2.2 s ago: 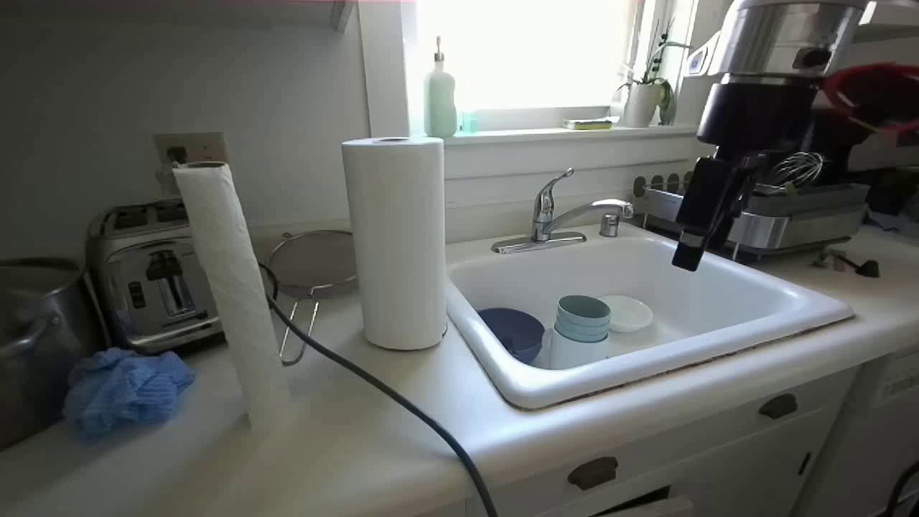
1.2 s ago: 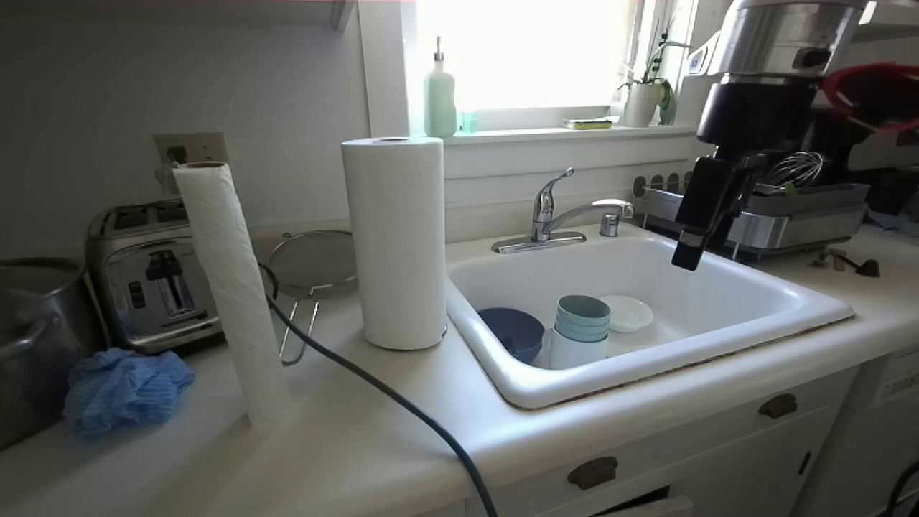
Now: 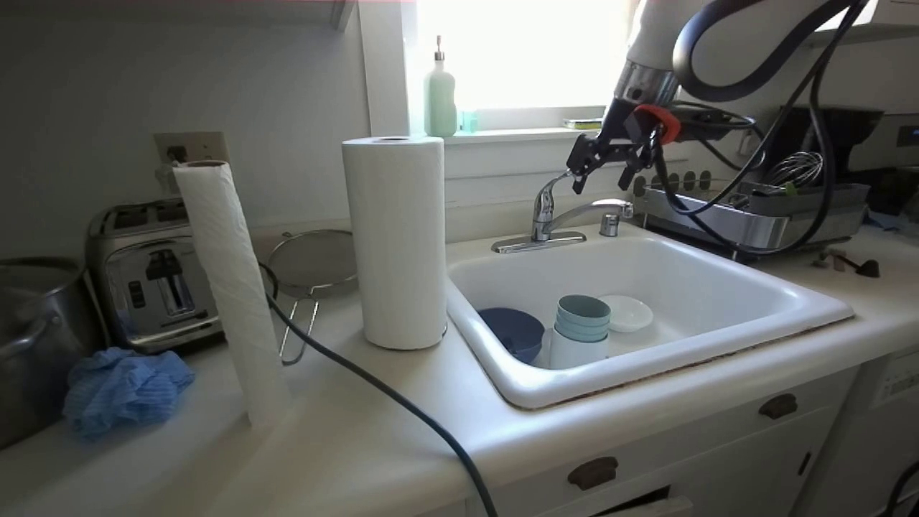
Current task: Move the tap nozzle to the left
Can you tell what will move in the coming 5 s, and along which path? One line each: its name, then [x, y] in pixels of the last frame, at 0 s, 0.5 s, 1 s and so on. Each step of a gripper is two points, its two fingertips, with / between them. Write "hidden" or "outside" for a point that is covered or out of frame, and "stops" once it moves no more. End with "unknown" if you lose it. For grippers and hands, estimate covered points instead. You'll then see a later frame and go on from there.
chrome tap nozzle: [592, 211] [592, 211] [590, 212] [575, 215] hidden hidden [561, 214] stops
gripper: [620, 189]/[577, 192] [622, 200]/[594, 204] [618, 203]/[602, 205] [596, 206]/[583, 206] [572, 210]/[572, 210] [559, 279]/[559, 279] [601, 275]/[587, 276] [623, 179]/[586, 182] [607, 153]/[566, 151] [605, 159]/[563, 157] [584, 166]/[548, 168]

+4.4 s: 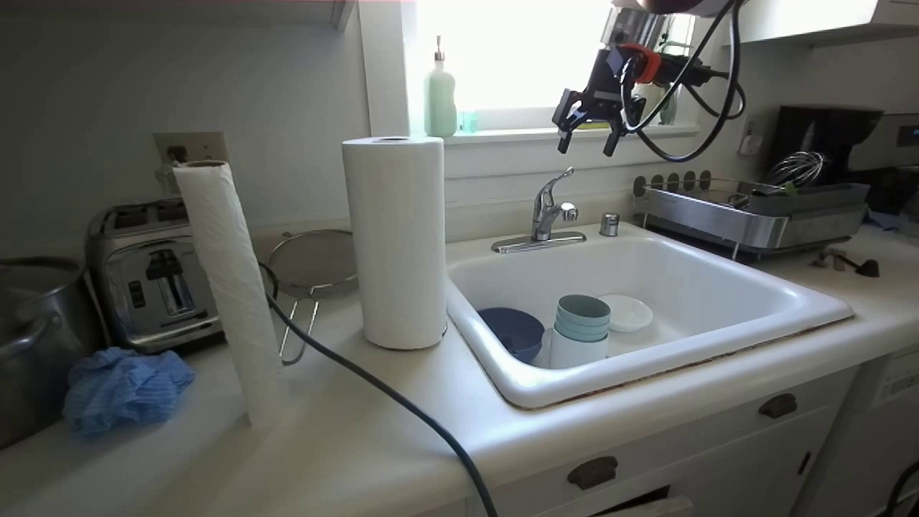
gripper: [606, 156]/[563, 154] [586, 165]/[550, 166] [575, 174]/[550, 176] [563, 181]/[553, 182] [561, 183]/[550, 183] [554, 184]/[543, 183] [544, 184]/[534, 181] [542, 184]/[533, 181] [543, 181]/[534, 179] [546, 176]/[537, 173] [548, 171]/[537, 167]

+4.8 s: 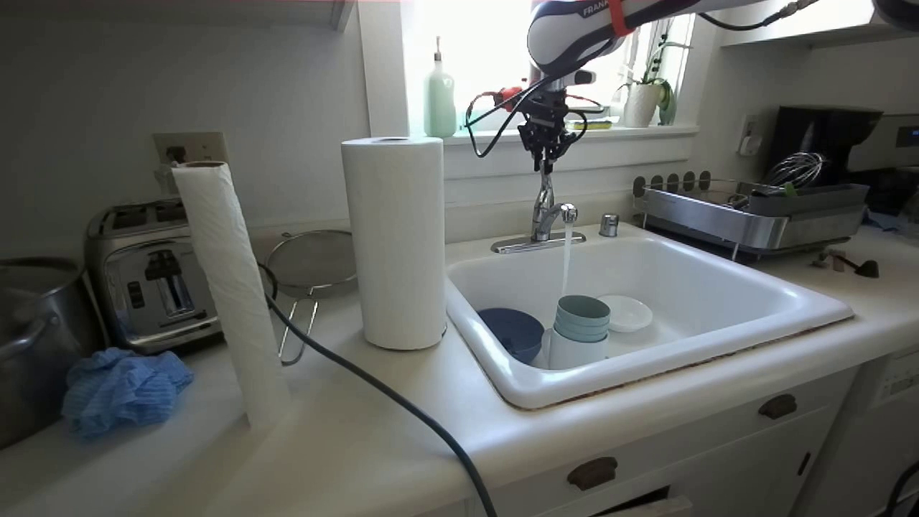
gripper: [548, 173]/[539, 170] [540, 157]/[519, 149] [540, 142]/[500, 135] [575, 123]/[532, 120] [600, 122]/[561, 120] [599, 124]/[560, 122] [599, 124]/[560, 122] [599, 124]/[560, 122] [579, 140]/[542, 136] [552, 155]/[533, 152] [549, 156]/[549, 156]

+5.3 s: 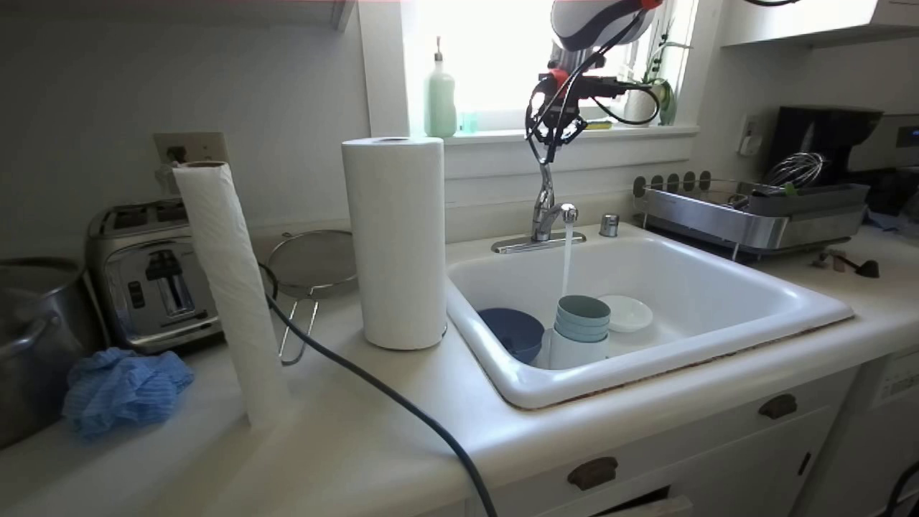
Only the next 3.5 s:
gripper: [550, 161]/[550, 161] [551, 170]/[551, 170] [549, 176]/[549, 176] [549, 180]/[548, 180] [566, 176]/[565, 176] [590, 132]/[579, 133] [639, 98]/[601, 103] [716, 84]/[657, 91]

